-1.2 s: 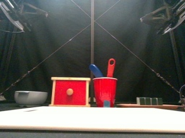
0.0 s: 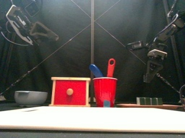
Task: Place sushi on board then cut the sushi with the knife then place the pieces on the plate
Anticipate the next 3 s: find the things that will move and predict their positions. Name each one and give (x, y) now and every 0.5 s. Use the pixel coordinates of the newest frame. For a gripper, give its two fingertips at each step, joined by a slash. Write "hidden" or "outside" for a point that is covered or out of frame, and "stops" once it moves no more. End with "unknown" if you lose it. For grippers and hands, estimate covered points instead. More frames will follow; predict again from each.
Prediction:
green toy sushi roll: (149, 101) (149, 101) (149, 99) (149, 93) (149, 86) (153, 76) (155, 75)
robot's left gripper: (52, 36)/(52, 36) (52, 37)/(52, 36) (52, 37)/(52, 37) (52, 37)/(52, 37) (52, 37)/(52, 37) (51, 39)/(51, 39) (49, 41)/(49, 41)
robot's right gripper: (146, 75)/(144, 76) (150, 86)/(146, 85) (149, 97)/(144, 96) (148, 99)/(145, 99) (143, 80)/(145, 83) (144, 68)/(152, 74) (137, 67)/(151, 74)

